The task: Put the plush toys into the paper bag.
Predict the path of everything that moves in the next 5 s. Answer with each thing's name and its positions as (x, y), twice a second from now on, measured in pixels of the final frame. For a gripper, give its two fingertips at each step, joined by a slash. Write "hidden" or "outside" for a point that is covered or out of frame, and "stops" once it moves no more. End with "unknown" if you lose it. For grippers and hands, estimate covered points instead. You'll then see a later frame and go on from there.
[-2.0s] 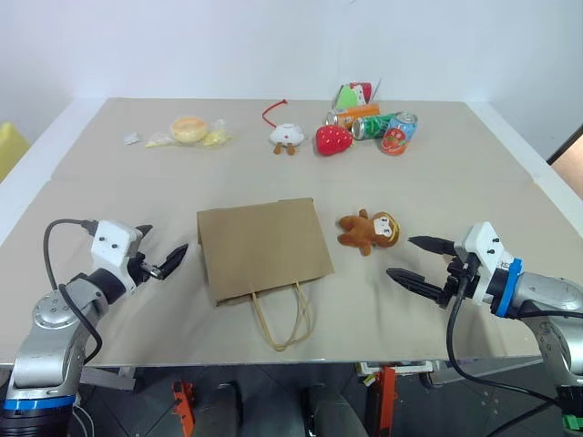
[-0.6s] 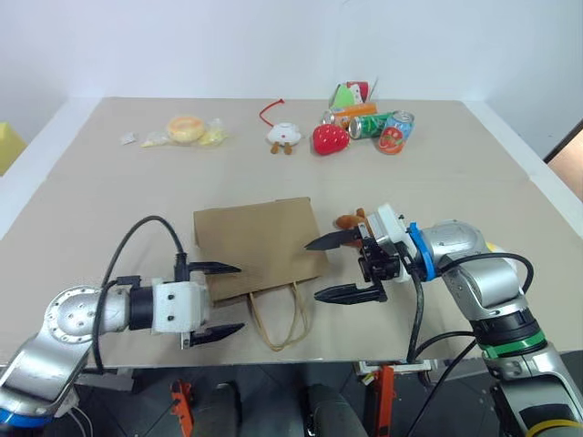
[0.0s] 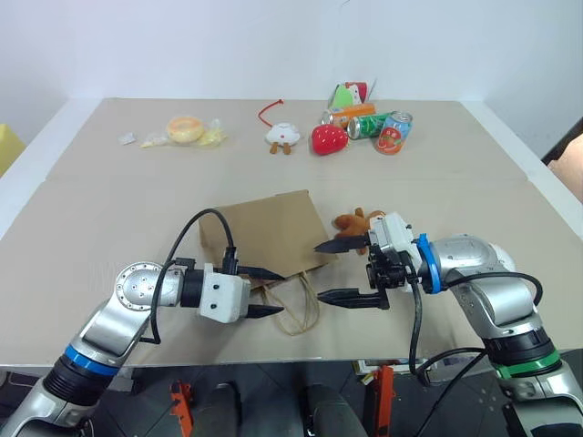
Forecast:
brown paper bag: (265, 242) (265, 242) (265, 242) (265, 242) (270, 233) (271, 228) (269, 222) (266, 218) (267, 208) stops
left gripper: (286, 279)/(284, 309) (283, 280)/(283, 285) (276, 285)/(271, 320) (291, 289)/(285, 310) (288, 234)/(290, 242) (287, 212)/(289, 216) (291, 196)/(293, 200) (283, 166)/(286, 169) (285, 118)/(289, 122) (308, 120)/(312, 125) (298, 132)/(301, 136)
right gripper: (313, 249)/(316, 296) (315, 247)/(316, 293) (315, 247)/(316, 293) (314, 247)/(315, 293) (316, 241)/(315, 284) (311, 245)/(310, 257) (278, 233)/(277, 238) (267, 237)/(265, 241) (271, 238)/(269, 242) (273, 237)/(271, 241) (304, 226)/(295, 235)

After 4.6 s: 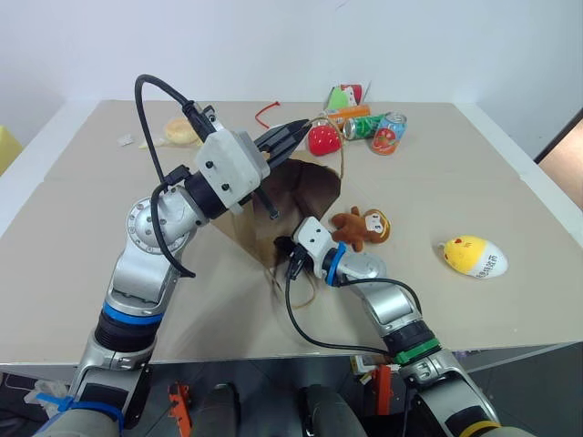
brown paper bag: (272, 208) (267, 209) (262, 209) (259, 208) stops
brown monkey plush toy: (363, 229) (361, 229) (359, 228) (360, 224) (351, 207) (287, 211) (268, 206) (263, 207) (261, 213) stops
yellow and white capsule plush toy: (476, 258) (476, 258) (476, 258) hidden (476, 258) hidden (476, 258) (476, 257) (471, 254) (444, 244) (377, 223)
left gripper: (308, 119)/(312, 124) (295, 135)/(298, 139) (282, 150)/(285, 154) (271, 158)/(275, 161) (267, 154)/(271, 157) (267, 149)/(271, 152) (273, 146)/(277, 149) (275, 146)/(278, 150) (277, 148)/(281, 152) (278, 148)/(281, 152) (277, 143)/(281, 147)
right gripper: (273, 237)/(271, 241) (311, 223)/(301, 234) (349, 209)/(331, 227) (368, 208)/(350, 226) (356, 197)/(347, 205) (291, 202)/(285, 210) (274, 194)/(268, 207) (323, 178)/(305, 208) (422, 218)/(403, 240) (432, 234)/(422, 244) (367, 215)/(358, 227)

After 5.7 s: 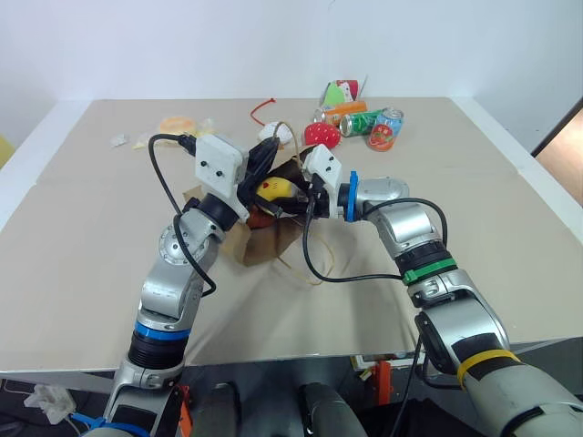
brown paper bag: (257, 205) (259, 202) (260, 201) (284, 201) (293, 201) (293, 209) stops
brown monkey plush toy: (258, 212) (260, 211) (261, 210) (289, 209) (300, 213) (298, 220) stops
yellow and white capsule plush toy: (283, 194) (289, 194) (290, 194) (304, 177) (302, 178) (295, 191) (296, 195) stops
left gripper: (276, 137)/(280, 140) (270, 134)/(274, 137) (265, 133)/(269, 136) (262, 132)/(265, 135) (265, 131)/(269, 134) (265, 139)/(269, 143) (261, 154)/(268, 162) (253, 176)/(270, 195) (245, 198)/(271, 228) (244, 201)/(273, 234) (248, 197)/(278, 229)
right gripper: (276, 188)/(270, 202) (313, 182)/(300, 214) (330, 223)/(320, 243) (351, 183)/(346, 192) (359, 165)/(357, 170) (367, 150)/(359, 166) (374, 142)/(362, 162) (336, 187)/(328, 200) (298, 231)/(295, 238) (276, 240)/(275, 245) (270, 238)/(269, 243)

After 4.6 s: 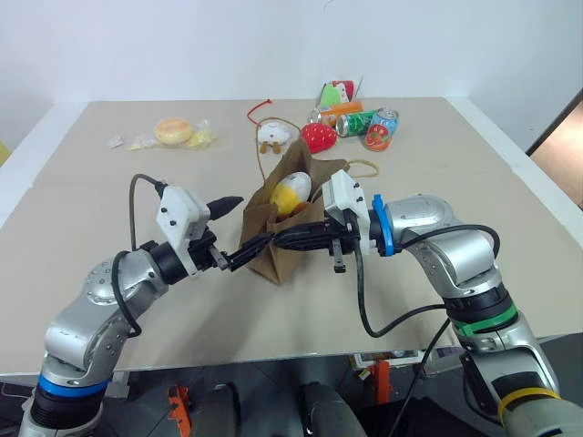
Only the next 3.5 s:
brown paper bag: (292, 210) (293, 211) (293, 211) (291, 212) (284, 213) (308, 238) (322, 278) (318, 286)
brown monkey plush toy: (296, 218) (296, 219) (296, 219) hidden hidden hidden hidden (307, 295)
yellow and white capsule plush toy: (291, 194) (291, 195) (291, 196) (293, 194) (289, 193) (319, 215) (333, 263) (331, 277)
left gripper: (244, 198)/(274, 232) (249, 197)/(279, 229) (259, 196)/(289, 227) (266, 205)/(276, 216) (256, 205)/(258, 209) (268, 224)/(269, 228) (268, 253)/(274, 267) (246, 208)/(258, 251)
right gripper: (273, 238)/(272, 242) (269, 239)/(268, 243) (271, 240)/(270, 245) (273, 239)/(272, 244) (327, 199)/(328, 225) (379, 152)/(379, 191) (379, 150)/(381, 187) (383, 153)/(382, 189)

